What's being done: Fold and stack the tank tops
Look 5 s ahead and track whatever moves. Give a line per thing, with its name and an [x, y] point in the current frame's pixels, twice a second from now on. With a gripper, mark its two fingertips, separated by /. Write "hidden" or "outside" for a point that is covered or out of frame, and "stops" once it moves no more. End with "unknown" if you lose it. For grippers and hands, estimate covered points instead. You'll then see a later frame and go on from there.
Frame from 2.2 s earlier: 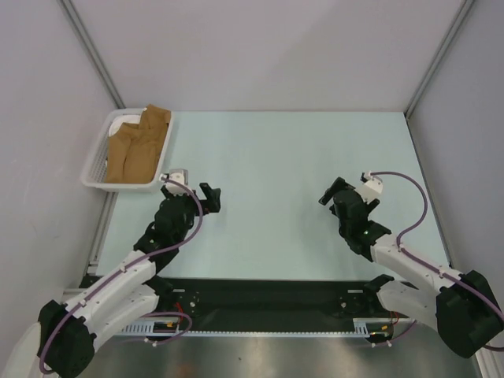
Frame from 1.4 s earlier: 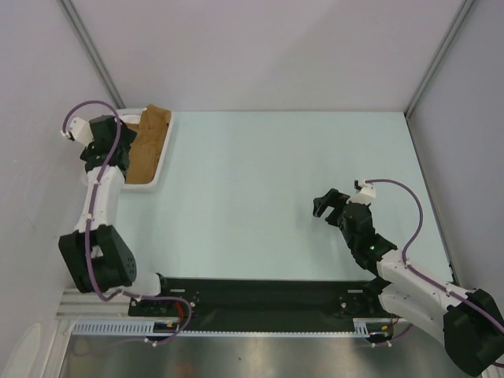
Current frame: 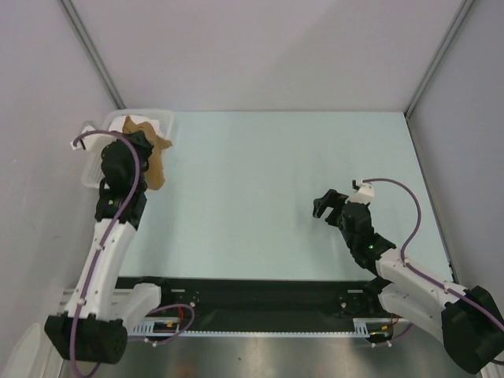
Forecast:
brown tank top: [146, 154] [226, 162] [305, 170] [281, 197] [268, 220] [268, 221] [271, 218] [289, 196] [306, 190] [321, 190] [323, 190]
robot's left gripper: [140, 132]/[140, 132] [185, 108]/[185, 108] [265, 145]/[267, 145] [218, 209]/[244, 205] [205, 219]/[230, 215] [201, 215]/[225, 211] [199, 217]/[224, 215] [209, 210]/[234, 211] [235, 202]/[258, 205] [256, 219]/[275, 222] [262, 209]/[270, 210]
robot's right gripper: [316, 200]/[338, 207] [316, 201]/[338, 207] [321, 197]/[344, 204] [321, 199]/[341, 205] [279, 184]/[292, 184] [259, 198]/[273, 198] [254, 191]/[254, 191] [308, 137]/[308, 137] [345, 138]/[345, 138] [369, 141]/[369, 141] [368, 140]/[368, 140]

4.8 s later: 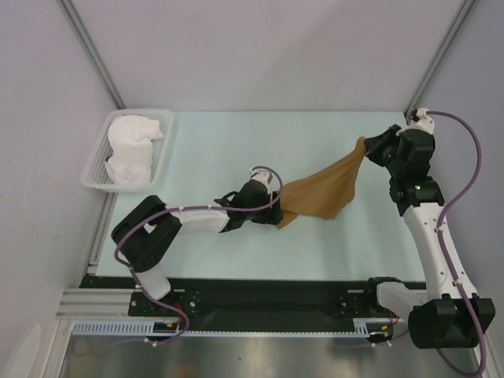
brown tank top: [324, 191] [322, 189] [325, 189] [324, 189] [314, 186] [309, 194] [297, 197] [285, 201] [282, 202] [283, 201] [292, 201]
robot's left gripper: [265, 214]/[282, 216] [257, 206]/[257, 206] [250, 206]/[267, 206] [270, 209]/[271, 209] [243, 183]/[243, 183] [222, 188]/[222, 188] [230, 216]/[230, 216] [227, 209]/[227, 209] [226, 209]/[226, 209] [226, 203]/[226, 203] [222, 197]/[238, 196]
robot's right gripper: [368, 140]/[368, 140] [373, 139]/[373, 139] [376, 140]/[376, 140] [375, 140]/[375, 140] [373, 148]/[373, 148] [363, 103]/[374, 111] [315, 173]/[327, 177] [297, 190]/[311, 192] [297, 193]/[302, 193] [313, 183]/[313, 183] [330, 168]/[330, 168]

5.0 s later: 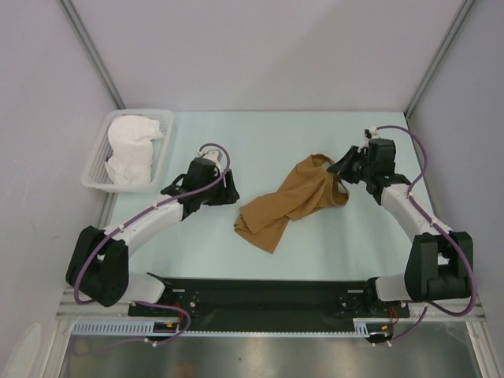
brown tank top: [292, 201] [292, 201] [292, 201] [292, 201] [293, 199] [295, 186] [296, 191] [289, 188] [284, 186] stops
robot's left gripper: [222, 197]/[238, 196] [245, 212]/[256, 215] [249, 218]/[259, 222] [255, 223]/[255, 223] [251, 195]/[251, 195] [203, 162]/[203, 162] [199, 163]/[199, 163] [222, 174]/[222, 174] [214, 134]/[232, 129] [223, 174]/[248, 173] [229, 221]/[252, 222]
robot's right gripper: [329, 169]/[329, 169] [328, 168]/[328, 168] [328, 168]/[328, 168] [328, 168]/[328, 168] [333, 161]/[333, 161] [374, 129]/[374, 129] [368, 134]/[368, 134] [325, 157]/[325, 157] [310, 113]/[324, 124] [342, 148]/[355, 159] [344, 167]/[354, 176]

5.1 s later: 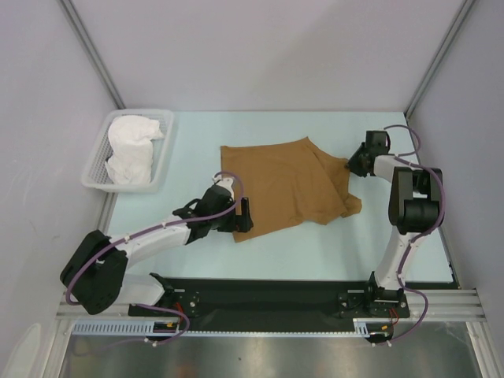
robot's left gripper: [228, 223]/[252, 224] [224, 232]/[247, 233] [225, 238]/[243, 238] [231, 238]/[249, 237] [241, 237]/[242, 237] [234, 243]/[234, 243] [226, 249]/[234, 248] [224, 249]/[234, 249] [227, 249]/[235, 248] [231, 249]/[231, 249] [233, 246]/[233, 246]
robot's right gripper: [347, 166]/[351, 169] [349, 125]/[368, 139] [344, 174]/[358, 182] [335, 205]/[347, 211] [328, 212]/[336, 217] [328, 220]/[328, 220] [320, 223]/[333, 229] [321, 220]/[328, 224] [324, 224]/[324, 224] [326, 227]/[326, 227] [321, 215]/[321, 215]

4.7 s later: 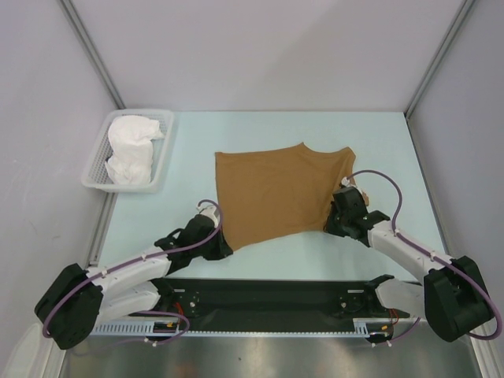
brown tank top: [280, 193] [280, 189] [282, 184] [283, 182] stops
robot's left gripper: [232, 251]/[232, 251] [230, 241]/[230, 241] [224, 226]/[224, 226] [221, 214]/[221, 214] [222, 205]/[222, 205] [220, 199]/[220, 199] [218, 194]/[219, 193] [201, 187]/[216, 181] [201, 161]/[219, 154] [207, 157]/[221, 152] [214, 155]/[220, 152]
robot's right gripper: [326, 228]/[326, 228] [318, 210]/[318, 210] [319, 198]/[319, 198] [316, 185]/[316, 185] [314, 178]/[314, 178] [314, 178]/[314, 178] [311, 172]/[315, 174] [309, 149]/[318, 153] [303, 140]/[315, 144] [300, 143]/[309, 146] [304, 145]/[304, 145]

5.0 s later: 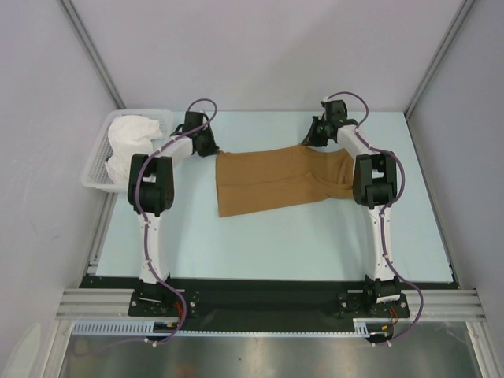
robot's left gripper: [218, 152]/[218, 152] [220, 153]/[220, 153] [217, 154]/[217, 154] [215, 162]/[215, 162] [215, 172]/[215, 172] [215, 180]/[215, 180] [208, 185]/[217, 182] [213, 164]/[223, 161] [228, 178]/[231, 177] [227, 189]/[229, 189] [219, 189]/[229, 187]
robot's right gripper: [304, 144]/[304, 144] [304, 144]/[304, 144] [306, 145]/[306, 145] [312, 158]/[312, 158] [314, 165]/[314, 165] [316, 168]/[316, 168] [315, 170]/[325, 176] [318, 162]/[323, 164] [304, 165]/[308, 166] [311, 176]/[311, 176] [317, 165]/[327, 169]

